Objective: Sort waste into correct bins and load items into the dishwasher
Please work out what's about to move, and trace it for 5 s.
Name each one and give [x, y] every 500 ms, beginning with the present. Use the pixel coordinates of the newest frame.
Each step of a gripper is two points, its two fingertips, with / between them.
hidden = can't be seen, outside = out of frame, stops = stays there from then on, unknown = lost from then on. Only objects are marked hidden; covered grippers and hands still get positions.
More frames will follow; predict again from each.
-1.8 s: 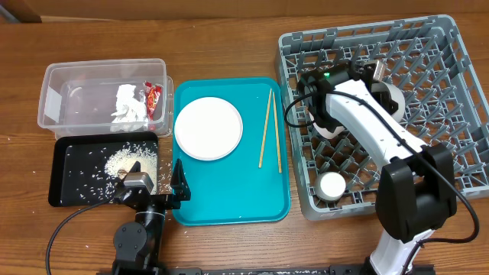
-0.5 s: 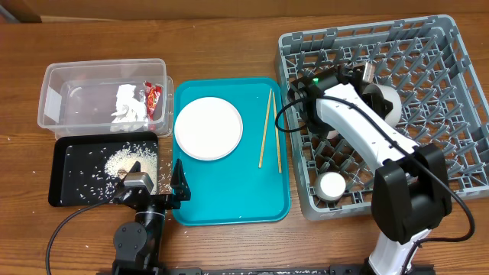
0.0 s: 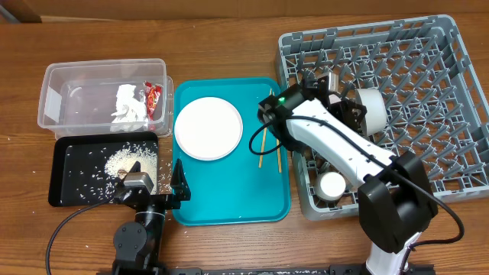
grey-white bowl: [370, 112] [371, 112] hidden hidden hidden [350, 118] stops
pale pink round plate: [209, 128] [209, 128] [209, 128] [209, 128] [209, 128] [209, 128] [210, 130] [225, 128] [280, 83] [335, 38] [338, 41]
robot's right gripper: [356, 113]/[367, 110] [335, 103]/[339, 103] [386, 100]/[386, 100] [360, 108]/[361, 108] [269, 111]/[290, 110] [229, 133]/[250, 135] [242, 138]/[247, 139] [257, 140]/[257, 140] [327, 62]/[327, 62] [371, 41]/[371, 41] [354, 48]/[356, 48]

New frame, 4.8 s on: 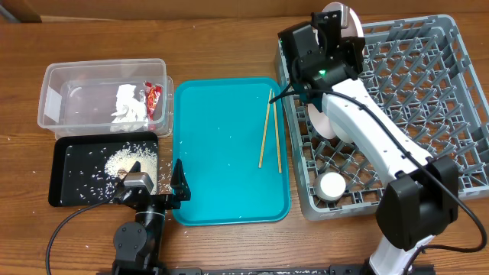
pale pink round plate: [342, 35] [332, 49] [326, 57] stops
wooden chopstick: [265, 128] [265, 128] [265, 128] [265, 128] [265, 128] [264, 125] [277, 99] [296, 66] hidden hidden hidden
robot's right gripper: [363, 45]/[363, 45] [332, 43]/[357, 41] [245, 109]/[272, 95] [250, 128]/[268, 129] [252, 144]/[267, 146] [256, 153]/[256, 153] [268, 108]/[268, 108] [309, 117]/[310, 117] [279, 129]/[294, 125] [268, 143]/[281, 138] [267, 150]/[276, 147]

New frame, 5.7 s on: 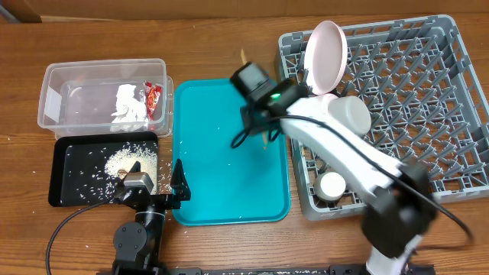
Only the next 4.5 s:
wooden chopstick: [254, 99] [304, 81] hidden hidden [300, 116] stops
robot's right gripper: [263, 117]/[263, 117] [308, 106]/[309, 106] [289, 117]/[307, 112] [270, 142]/[315, 120] [384, 127]/[441, 125] [375, 142]/[421, 145] [359, 154]/[400, 155] [354, 152]/[393, 153] stops

